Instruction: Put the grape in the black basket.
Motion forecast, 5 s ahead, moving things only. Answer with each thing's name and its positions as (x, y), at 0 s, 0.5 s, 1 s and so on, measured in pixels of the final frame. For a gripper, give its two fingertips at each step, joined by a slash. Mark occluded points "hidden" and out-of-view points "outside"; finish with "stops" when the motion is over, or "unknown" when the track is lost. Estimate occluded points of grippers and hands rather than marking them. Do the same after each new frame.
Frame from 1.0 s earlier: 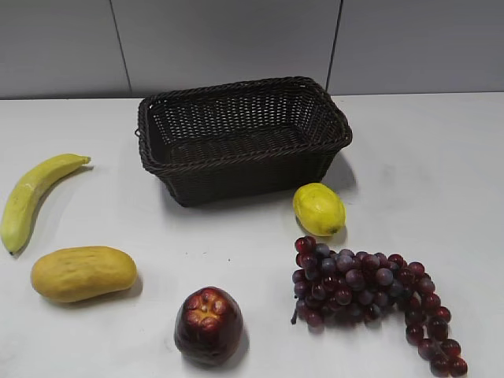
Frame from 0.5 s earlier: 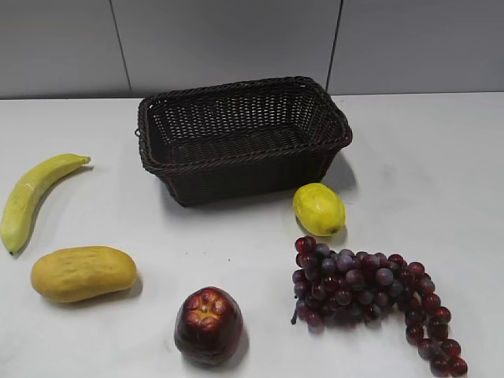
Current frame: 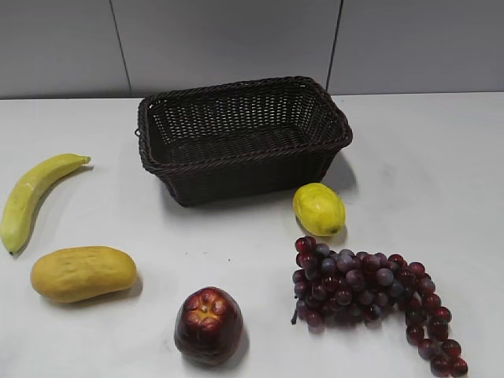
bunch of purple grapes: (375, 295) (375, 295) (375, 295) (375, 295) (373, 296) (374, 295) (380, 274) (401, 195) (344, 54) (293, 64) (266, 110)
robot's right gripper: outside outside (447, 219)/(471, 177) (338, 249)/(344, 202) (352, 309)/(348, 262) (352, 311)/(349, 281) (364, 296)/(360, 275) (394, 221)/(387, 196) (333, 33)/(334, 7) (277, 42)/(279, 22) (237, 95)/(236, 77)

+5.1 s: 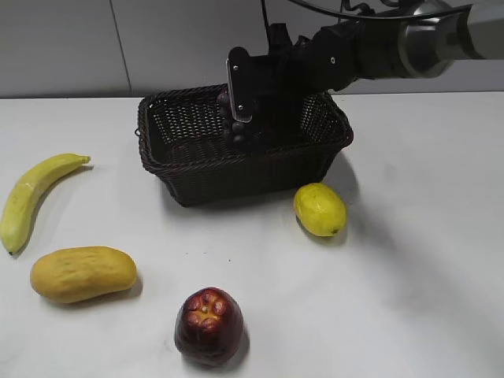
bunch of purple grapes: (259, 120) (256, 125) (257, 127) (261, 132) (265, 134) stops
robot's right gripper: (236, 100)/(235, 83) (237, 116)/(236, 88) (241, 108)/(244, 64) (274, 13)/outside (422, 9)/(469, 2) (471, 77)/outside outside outside outside outside outside

